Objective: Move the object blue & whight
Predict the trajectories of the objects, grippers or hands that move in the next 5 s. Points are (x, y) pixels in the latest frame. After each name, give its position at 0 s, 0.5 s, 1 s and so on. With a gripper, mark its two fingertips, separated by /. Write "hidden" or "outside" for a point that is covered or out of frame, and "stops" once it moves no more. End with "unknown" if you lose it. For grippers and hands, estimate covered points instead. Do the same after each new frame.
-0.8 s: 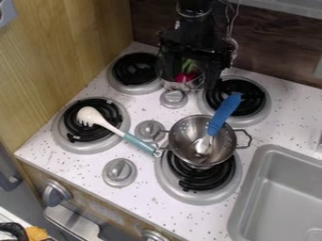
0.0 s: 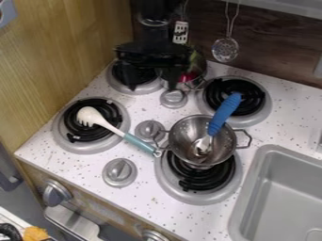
white pasta spoon with teal handle: (115, 130) (115, 130) (115, 130) (115, 130) (115, 130) (115, 129) (114, 128) (116, 98) (133, 76) (149, 72) (148, 71)
black robot gripper: (132, 91)/(171, 91) (123, 115)/(155, 104) (127, 145)/(150, 127) (120, 154)/(142, 136) (115, 155)/(135, 137) (123, 149)/(134, 140) (118, 146)/(130, 143) (110, 115)/(122, 116) (118, 91)/(130, 95) (132, 84)/(141, 90) (132, 82)/(139, 88)

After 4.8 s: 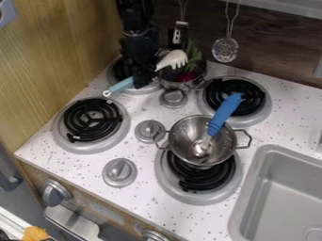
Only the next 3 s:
red toy radish with green leaves: (189, 65) (184, 66) (180, 66) stops
black robot gripper: (133, 83)/(139, 89) (132, 82)/(139, 88) (131, 83)/(140, 90) (131, 86)/(145, 95) (126, 78)/(147, 86) (123, 73)/(153, 82) (124, 83)/(159, 90)

